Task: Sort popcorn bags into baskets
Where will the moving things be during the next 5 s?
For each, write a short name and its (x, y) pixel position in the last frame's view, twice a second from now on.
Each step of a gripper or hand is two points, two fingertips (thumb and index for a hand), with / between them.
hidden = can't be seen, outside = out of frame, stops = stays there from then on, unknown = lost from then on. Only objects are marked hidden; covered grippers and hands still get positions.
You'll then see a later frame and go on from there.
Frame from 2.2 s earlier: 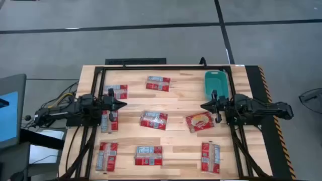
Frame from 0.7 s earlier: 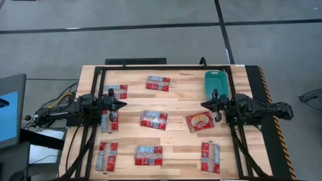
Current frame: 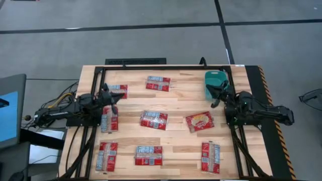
robot's left gripper: (124, 93)/(124, 93) (118, 84)/(118, 84) (120, 81)/(120, 81) (126, 80)/(129, 84) (136, 92)/(137, 98) (142, 101)/(143, 107) (139, 77)/(143, 82) (139, 74)/(143, 79) (144, 81)/(147, 87) (146, 89)/(149, 95) (146, 90)/(149, 97)
robot's right gripper: (206, 86)/(207, 84) (207, 82)/(208, 82) (198, 91)/(199, 90) (190, 91)/(191, 88) (178, 102)/(181, 97) (194, 128)/(196, 122) (211, 150)/(216, 146) (207, 155)/(210, 150) (213, 166)/(216, 159) (206, 171)/(208, 163) (205, 165)/(205, 162)

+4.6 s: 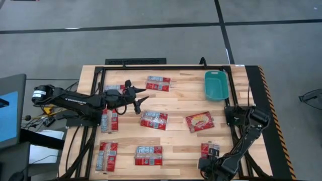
red popcorn bag: (210, 158) (209, 157) (200, 148) (190, 137) (184, 133) (182, 129) (179, 121) (178, 117) (177, 116) (186, 104) (204, 89)
robot's left gripper: (146, 89)/(149, 95) (146, 90)/(149, 97) (152, 105)/(152, 112) (168, 118)/(166, 128) (175, 122)/(172, 133) (175, 126)/(175, 127) (171, 117)/(171, 117) (170, 116)/(170, 117) (169, 116)/(169, 116) (161, 92)/(162, 99) (158, 81)/(160, 90)
robot's right gripper: (206, 172)/(207, 163) (204, 163)/(205, 163) (199, 156)/(199, 155) (192, 138)/(192, 138) (186, 132)/(186, 132) (184, 128)/(184, 127) (189, 124)/(191, 113) (178, 124)/(179, 113) (177, 118)/(178, 117) (189, 104)/(189, 103) (208, 88)/(208, 88)

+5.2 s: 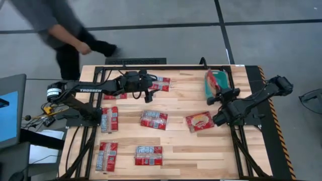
red popcorn bag: (212, 83) (220, 81) (222, 81) (219, 82) (221, 82) (222, 83) (222, 83) (221, 84) (214, 87) stops
human hand on the left: (91, 50)/(88, 53) (130, 34)/(128, 37) (191, 31)/(188, 35) (238, 27)/(236, 30) (296, 28)/(293, 32) outside outside outside outside outside outside
robot's left gripper: (158, 80)/(160, 89) (157, 81)/(159, 89) (157, 81)/(159, 89) (157, 80)/(159, 89) (155, 80)/(158, 88) (155, 80)/(158, 88) (155, 80)/(157, 88) (155, 80)/(157, 89) (155, 80)/(157, 89) (154, 83)/(156, 91) (156, 93)/(158, 101)
robot's right gripper: (215, 85)/(216, 85) (222, 84)/(222, 84) (223, 85)/(224, 84) (220, 84)/(221, 84) (222, 84)/(222, 84) (222, 85)/(223, 85) (222, 86)/(226, 86) (226, 82)/(229, 82) (222, 80)/(226, 80) (195, 91)/(198, 89) (194, 126)/(195, 121)

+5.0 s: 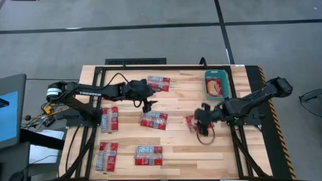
red popcorn bag: (200, 122) (200, 122) (200, 123) (187, 114) (184, 111) (178, 125) (175, 136) (174, 136) (173, 131) (176, 122) (177, 115)
robot's left gripper: (156, 93)/(158, 101) (156, 97)/(158, 106) (157, 97)/(159, 106) (158, 99)/(160, 107) (156, 101)/(158, 110) (156, 100)/(158, 109) (155, 102)/(157, 110) (154, 101)/(157, 109) (154, 101)/(156, 109) (158, 104)/(160, 113) (163, 104)/(165, 112)
robot's right gripper: (194, 126)/(195, 121) (194, 134)/(195, 128) (192, 130)/(192, 129) (182, 111)/(183, 109) (190, 113)/(193, 108) (181, 131)/(183, 128) (176, 125)/(178, 118) (177, 129)/(178, 122) (180, 129)/(180, 129) (183, 114)/(183, 114) (185, 108)/(185, 108)

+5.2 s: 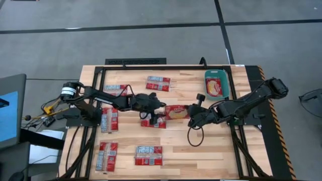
red popcorn bag: (178, 112) (178, 106) (175, 106) (174, 111) (173, 114) (177, 109) (193, 95) (218, 79) (223, 78) (222, 80) (222, 82)
robot's left gripper: (166, 106)/(166, 115) (166, 101)/(168, 112) (167, 101)/(168, 111) (167, 109)/(167, 110) (168, 112)/(168, 112) (167, 111)/(167, 111) (164, 100)/(164, 105) (163, 98)/(163, 102) stops
robot's right gripper: (185, 107)/(185, 107) (186, 103)/(186, 103) (183, 103)/(183, 103) (181, 110)/(182, 106) (175, 120)/(175, 111) (174, 113)/(174, 112) (203, 89)/(204, 88) (222, 80)/(222, 80) stops

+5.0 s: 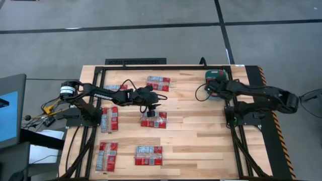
human hand on the left: outside outside outside outside outside outside outside outside (255, 33)/(257, 36) (261, 66)/(264, 70) outside
robot's left gripper: (161, 99)/(161, 104) (161, 100)/(161, 104) (160, 100)/(161, 104) (160, 100)/(161, 104) (159, 98)/(160, 102) (155, 96)/(157, 100) stops
robot's right gripper: (224, 81)/(224, 81) (224, 82)/(225, 82) (228, 82)/(230, 82) (226, 80)/(232, 80) (226, 78)/(231, 78) (209, 74)/(214, 73) (181, 84)/(184, 80) (171, 92)/(175, 86) (169, 92)/(173, 87) (162, 91)/(166, 86) (167, 91)/(167, 90)

